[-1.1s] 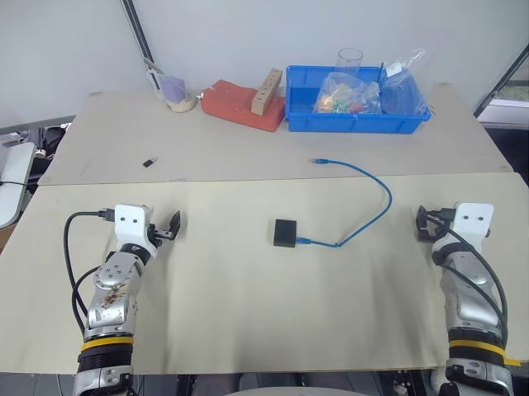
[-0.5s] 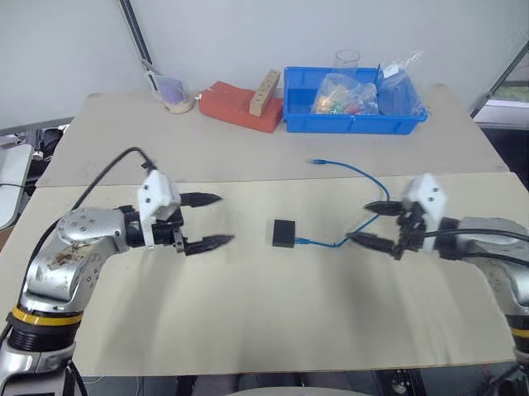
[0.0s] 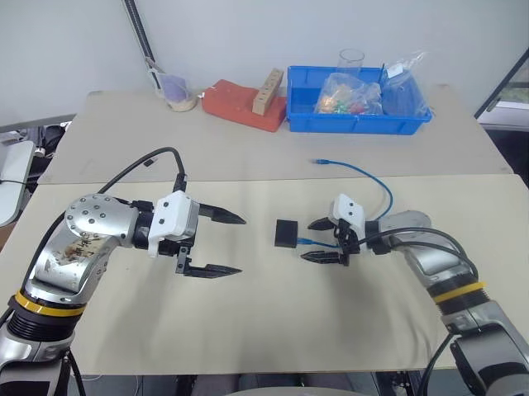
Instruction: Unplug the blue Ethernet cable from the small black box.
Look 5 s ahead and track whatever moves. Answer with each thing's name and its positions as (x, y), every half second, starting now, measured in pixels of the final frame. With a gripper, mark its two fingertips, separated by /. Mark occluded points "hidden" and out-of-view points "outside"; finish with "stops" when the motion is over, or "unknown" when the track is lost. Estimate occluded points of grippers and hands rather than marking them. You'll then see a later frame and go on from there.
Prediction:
small black box: (285, 233) (283, 230) (271, 191) (257, 194) (259, 202) (264, 205) (264, 206) (267, 208) (263, 208) (259, 207) (259, 210)
blue Ethernet cable: (353, 204) (351, 204) (345, 181) (338, 181) (338, 185) (341, 186) (341, 188) (344, 190) (342, 189) stops
left gripper: (242, 271)/(246, 223) (241, 274)/(244, 224) (253, 205)/(237, 191) (264, 197)/(253, 189) (264, 205)/(254, 197) (268, 209)/(259, 200) (269, 210)/(260, 201) (270, 212)/(262, 203) (266, 212)/(258, 203) (262, 212)/(254, 203) (263, 215)/(254, 205)
right gripper: (300, 256)/(308, 227) (298, 243)/(300, 238) (290, 195)/(291, 200) (279, 194)/(279, 200) (279, 222)/(280, 191) (279, 228)/(281, 205) (280, 222)/(282, 208) (284, 220)/(287, 213) (289, 225)/(291, 209) (293, 231)/(295, 206) (290, 231)/(293, 202)

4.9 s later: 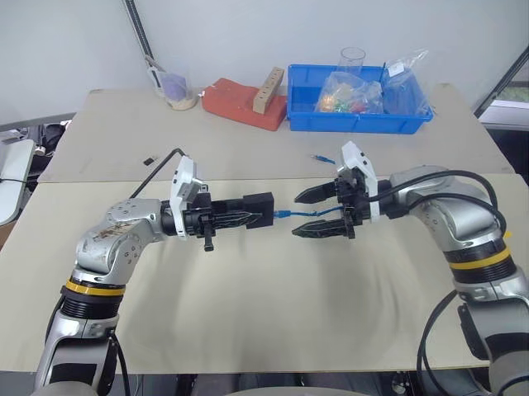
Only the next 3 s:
small black box: (259, 210) (261, 210) (264, 211) (264, 213) (248, 214) (236, 210) (211, 189)
blue Ethernet cable: (339, 190) (339, 190) (340, 191) (341, 191) (351, 196) (350, 209) (357, 210)
left gripper: (263, 215)/(254, 205) (265, 215)/(256, 205) (267, 216)/(258, 206) (268, 218)/(260, 208) (251, 219)/(243, 209) (241, 214)/(231, 205) (216, 191)/(207, 187)
right gripper: (292, 232)/(294, 200) (285, 226)/(287, 208) (279, 221)/(282, 215) (281, 224)/(283, 216) (314, 227)/(316, 219) (307, 251)/(311, 221) (279, 219)/(296, 184)

